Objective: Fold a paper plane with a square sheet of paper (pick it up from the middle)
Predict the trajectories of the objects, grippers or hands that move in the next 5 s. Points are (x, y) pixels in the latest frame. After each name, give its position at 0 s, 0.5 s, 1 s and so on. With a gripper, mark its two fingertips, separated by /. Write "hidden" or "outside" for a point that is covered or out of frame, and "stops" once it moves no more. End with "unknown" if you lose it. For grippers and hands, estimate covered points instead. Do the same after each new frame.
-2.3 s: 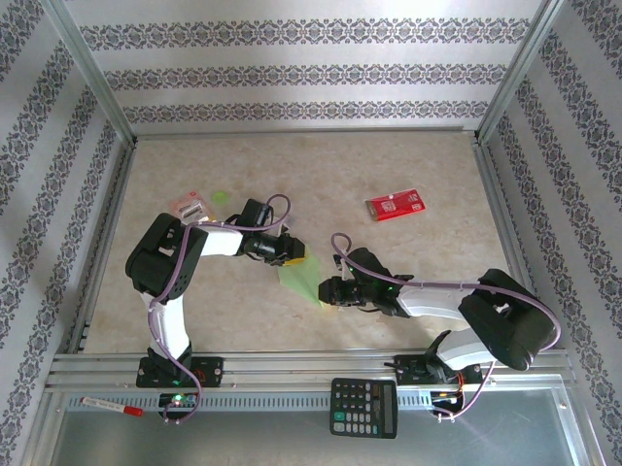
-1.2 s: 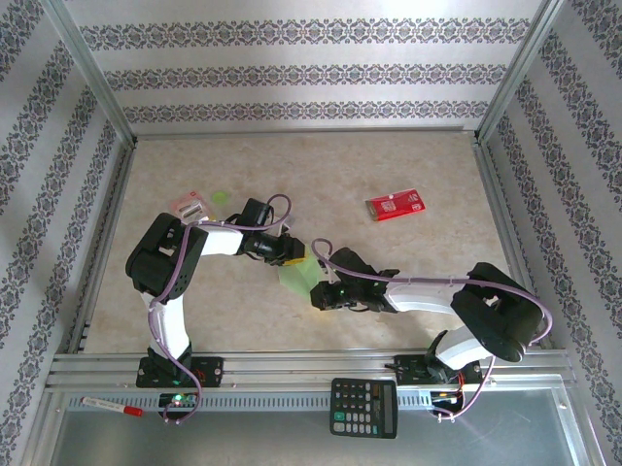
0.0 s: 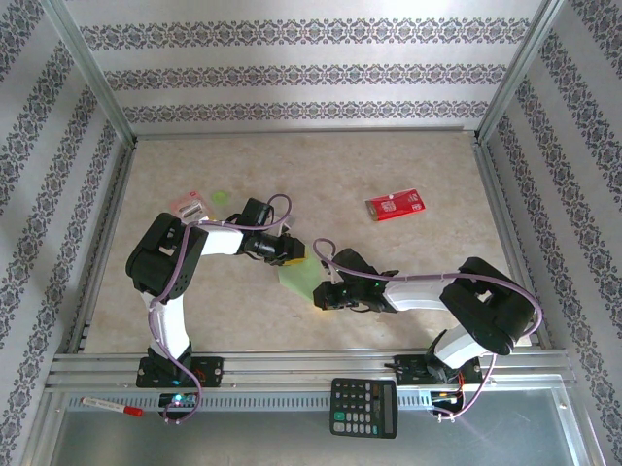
robot's right gripper: (315, 300)/(315, 300) (316, 301)/(317, 301) (316, 304)/(317, 304) (318, 305)/(318, 305) (317, 302)/(317, 302) (309, 295)/(310, 295) (312, 296)/(312, 296) (309, 288)/(309, 289) (310, 288)/(310, 288) (308, 286)/(308, 286) (311, 282)/(311, 282)

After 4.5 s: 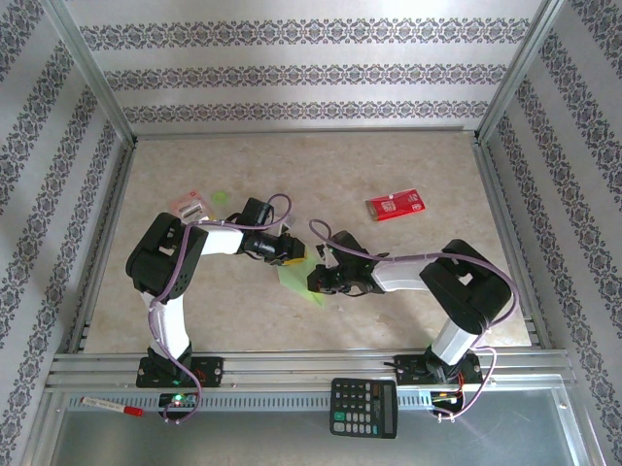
robot's left gripper: (301, 260)/(306, 257) (301, 260)/(306, 257) (301, 260)/(306, 257) (301, 260)/(306, 257) (298, 256)/(304, 253) (313, 281)/(313, 281) (314, 285)/(314, 285) (313, 283)/(313, 283) (307, 272)/(307, 272) (300, 254)/(300, 254) (298, 240)/(298, 240)
robot's right gripper: (308, 286)/(308, 286) (311, 282)/(311, 282) (315, 297)/(315, 297) stops

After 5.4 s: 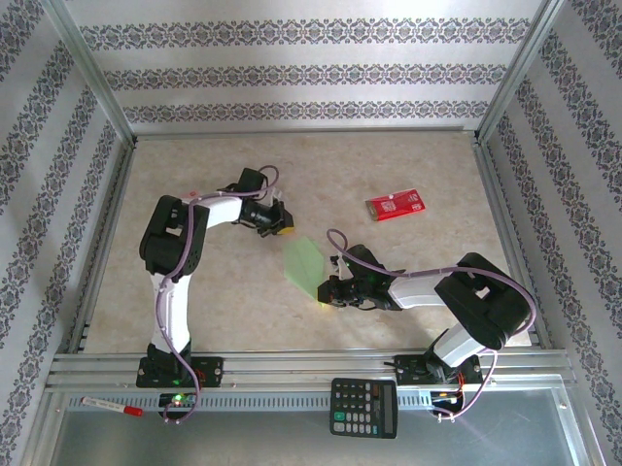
light green folded paper: (306, 269) (308, 273) (308, 273) (311, 268) (354, 237) (389, 229) (348, 257) (331, 265) (325, 267) stops
robot's left gripper: (292, 229)/(294, 228) (282, 245)/(288, 241) (290, 265)/(296, 261) (291, 265)/(296, 262) (282, 253)/(287, 249) (257, 238)/(263, 234) (240, 233)/(245, 227) (239, 237)/(244, 231) (277, 264)/(282, 260) (291, 269)/(294, 267) (313, 270)/(313, 270)
robot's right gripper: (317, 299)/(317, 299) (324, 275)/(333, 276) (319, 281)/(329, 281) (319, 282)/(321, 282) (352, 249)/(352, 249) (390, 245)/(390, 245) (343, 274)/(343, 274) (300, 280)/(309, 276) (324, 278)/(326, 278) (308, 281)/(308, 281) (334, 265)/(338, 266)

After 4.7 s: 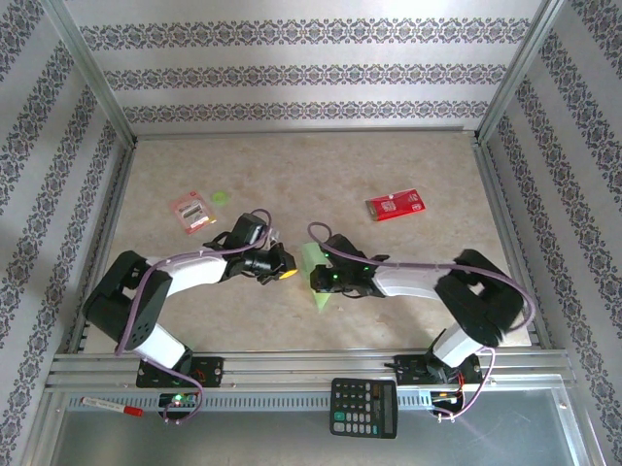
robot's left gripper: (297, 270)/(297, 269) (315, 272)/(315, 272) (317, 272)/(317, 272) (315, 273)/(316, 273) (315, 273)/(316, 273) (307, 261)/(313, 259) (315, 291)/(328, 298) (321, 285)/(336, 296) (320, 280)/(333, 290) (319, 280)/(329, 289) (320, 282)/(326, 287)
robot's right gripper: (313, 281)/(315, 281) (348, 266)/(354, 268) (347, 272)/(356, 275) (340, 270)/(348, 274) (342, 270)/(343, 270) (344, 273)/(344, 273) (343, 272)/(343, 272) (341, 272)/(341, 272) stops

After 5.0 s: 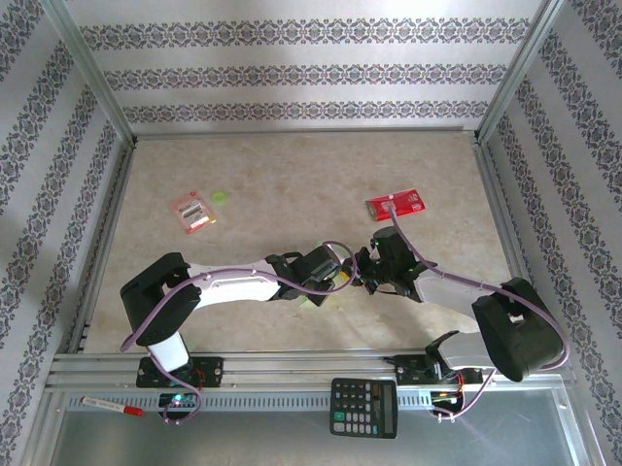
light green folded paper: (324, 272) (323, 272) (322, 276) (324, 284) (328, 287) (326, 287) (328, 286) stops
robot's left gripper: (320, 282)/(326, 287) (322, 283)/(324, 285) (322, 285)/(322, 285) (325, 293)/(325, 293) (327, 294)/(327, 294) (326, 295)/(326, 295) (329, 293)/(329, 293) (321, 291)/(326, 296) stops
robot's right gripper: (338, 272)/(338, 272) (338, 273)/(338, 273) (337, 271)/(338, 273) (351, 256)/(356, 262) (350, 259)/(358, 264) (339, 272)/(348, 279) (340, 276)/(342, 278) stops

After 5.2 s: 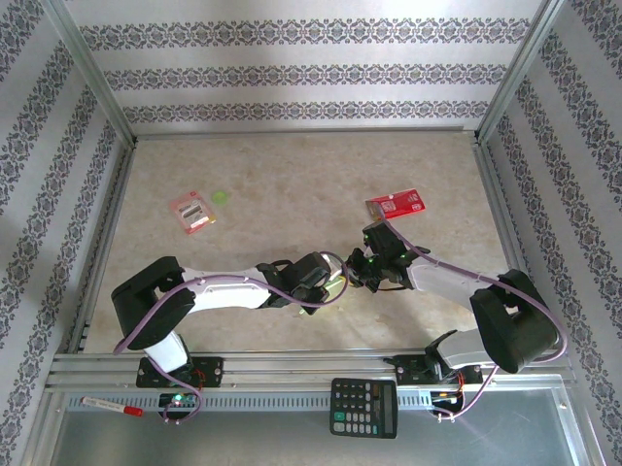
robot's right gripper: (339, 276)/(339, 276) (339, 277)/(339, 277) (339, 277)/(339, 277) (339, 277)/(339, 277) (339, 278)/(339, 278) (345, 266)/(350, 271) (350, 270)/(350, 270) (350, 260)/(356, 266) (358, 252)/(366, 259) (349, 265)/(358, 271) (344, 266)/(353, 271)

